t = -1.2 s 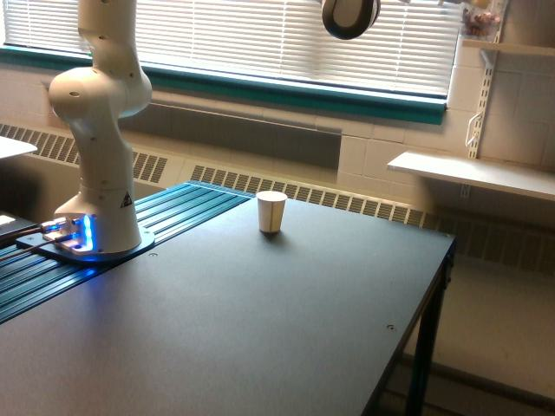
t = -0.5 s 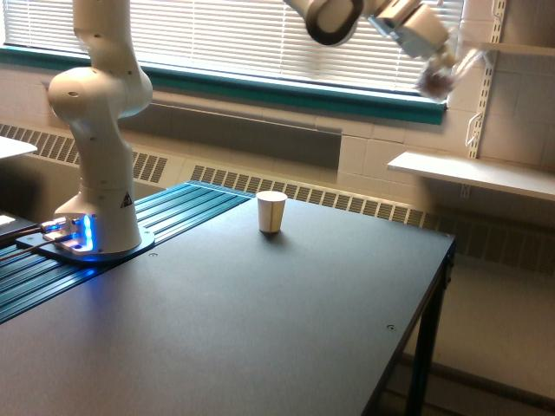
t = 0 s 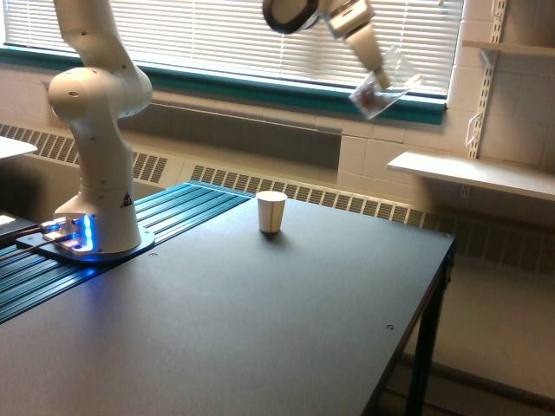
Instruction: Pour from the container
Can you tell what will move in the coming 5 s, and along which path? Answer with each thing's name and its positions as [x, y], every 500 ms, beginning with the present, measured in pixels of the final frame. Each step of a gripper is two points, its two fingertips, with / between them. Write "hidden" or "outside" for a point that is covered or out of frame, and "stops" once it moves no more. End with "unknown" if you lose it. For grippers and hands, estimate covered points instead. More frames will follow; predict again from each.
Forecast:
clear plastic cup: [385, 83] [335, 112] [296, 128] [267, 147] [252, 163] [252, 173] [253, 178] [255, 180] [258, 183] [257, 184] [252, 181]
small wrapped candies: [369, 98] [318, 122] [281, 137] [251, 154] [238, 171] [238, 180] [239, 185] [241, 187] [251, 193] [250, 195] [244, 192]
gripper: [385, 80]/[385, 79] [337, 111]/[337, 110] [296, 125]/[295, 124] [263, 146]/[262, 145] [253, 160]/[251, 160] [252, 171]/[251, 171] [253, 179]/[251, 179] [255, 179]/[253, 179] [259, 182]/[257, 183] [259, 184]/[257, 184] [253, 180]/[251, 181]

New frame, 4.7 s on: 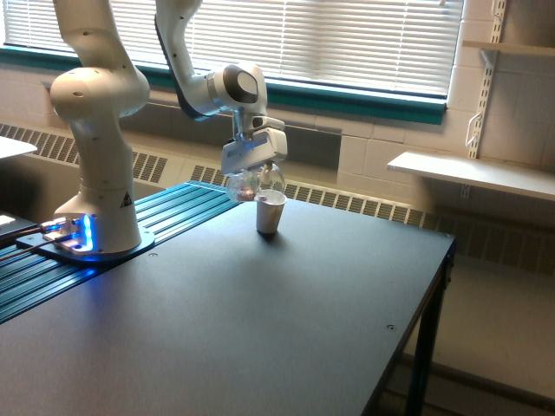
white paper cup: [270, 212] [266, 212] [267, 212] [268, 212] [268, 212] [265, 212] [266, 212] [266, 212] [265, 212] [264, 213] [258, 214]
small wrapped candies: [246, 193] [242, 191] [243, 192] [245, 193] [245, 192] [250, 191] [258, 195] [266, 198] hidden hidden hidden

